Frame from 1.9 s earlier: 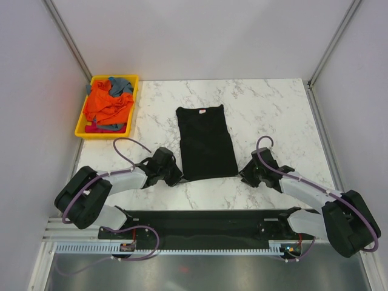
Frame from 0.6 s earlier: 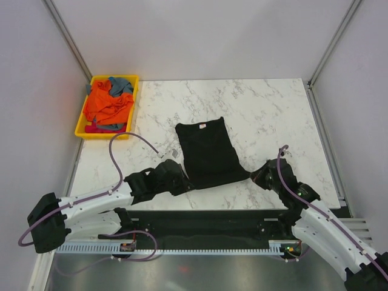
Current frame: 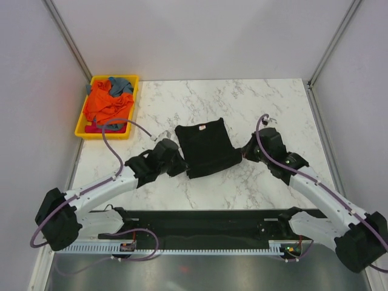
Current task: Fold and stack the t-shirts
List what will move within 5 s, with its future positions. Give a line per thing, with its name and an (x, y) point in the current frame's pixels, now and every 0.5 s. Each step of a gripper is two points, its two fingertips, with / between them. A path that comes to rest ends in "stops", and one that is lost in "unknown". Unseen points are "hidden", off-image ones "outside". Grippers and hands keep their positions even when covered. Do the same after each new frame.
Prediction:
black t-shirt: (207, 148) (205, 142) (203, 129) (203, 126) (204, 126) (203, 127) (201, 130) stops
robot's left gripper: (190, 166)/(190, 166) (183, 131)/(183, 131) (180, 111)/(180, 111) (177, 104)/(181, 102) (180, 123)/(184, 121) (179, 131)/(182, 130) (169, 125)/(173, 124) (215, 132)/(221, 132) (216, 132)/(223, 134) (218, 133)/(225, 136) (218, 136)/(224, 138)
robot's right gripper: (241, 150)/(241, 150) (227, 121)/(227, 121) (219, 109)/(219, 109) (225, 108)/(225, 108) (227, 110)/(231, 111) (228, 126)/(232, 128) (222, 144)/(222, 144) (239, 135)/(242, 137) (234, 136)/(237, 138) (229, 133)/(232, 136) (229, 133)/(232, 136)

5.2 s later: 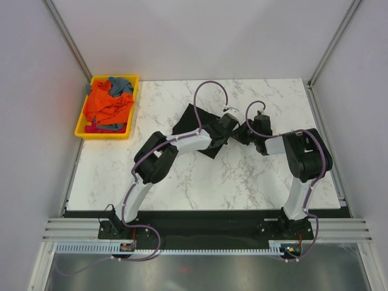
robot's left gripper: (221, 137)/(221, 137) (221, 139)/(221, 139) (221, 141)/(221, 141) (219, 139)/(223, 141) (219, 152)/(222, 153) (216, 160)/(218, 161) (207, 137)/(211, 138) (180, 118)/(184, 118) (184, 111)/(186, 110) (185, 113)/(188, 113) (177, 112)/(183, 111)
robot's right gripper: (230, 134)/(231, 135) (230, 133)/(230, 133) (231, 132)/(231, 132) (236, 130)/(239, 132) (233, 125)/(238, 129) (231, 130)/(231, 131) (230, 121)/(230, 121) (228, 115)/(232, 117) (227, 117)/(231, 118) (213, 133)/(215, 134) (216, 138)/(219, 139)

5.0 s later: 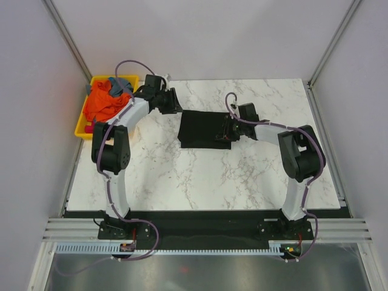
black t-shirt: (206, 129) (206, 129) (206, 129) (206, 129) (206, 129) (211, 127) (236, 116) (267, 102) (274, 98) (278, 96) (278, 96)
robot's left gripper: (177, 112)/(183, 111) (175, 136)/(181, 134) (180, 136)/(185, 134) (183, 140)/(186, 139) (174, 142)/(180, 139) (179, 135)/(185, 132) (182, 144)/(188, 142) (184, 145)/(189, 143) (185, 145)/(190, 143) (185, 143)/(191, 141) (174, 122)/(189, 123)
robot's right gripper: (216, 138)/(219, 139) (218, 130)/(223, 131) (225, 128)/(230, 130) (228, 130)/(234, 132) (226, 124)/(232, 125) (230, 121)/(230, 121) (256, 107)/(256, 107) (289, 99)/(289, 99) (296, 90)/(296, 90) (290, 87)/(306, 90) (272, 76)/(292, 83)

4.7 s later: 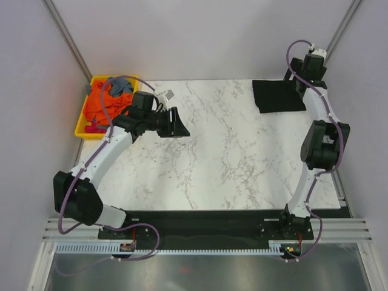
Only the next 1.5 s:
robot's left gripper: (182, 135)/(189, 134) (168, 124)/(183, 127) (164, 139)/(178, 142) (163, 137)/(177, 141)
robot's right gripper: (289, 76)/(307, 82) (257, 116)/(274, 122) (256, 129)/(272, 135) (260, 122)/(278, 128)

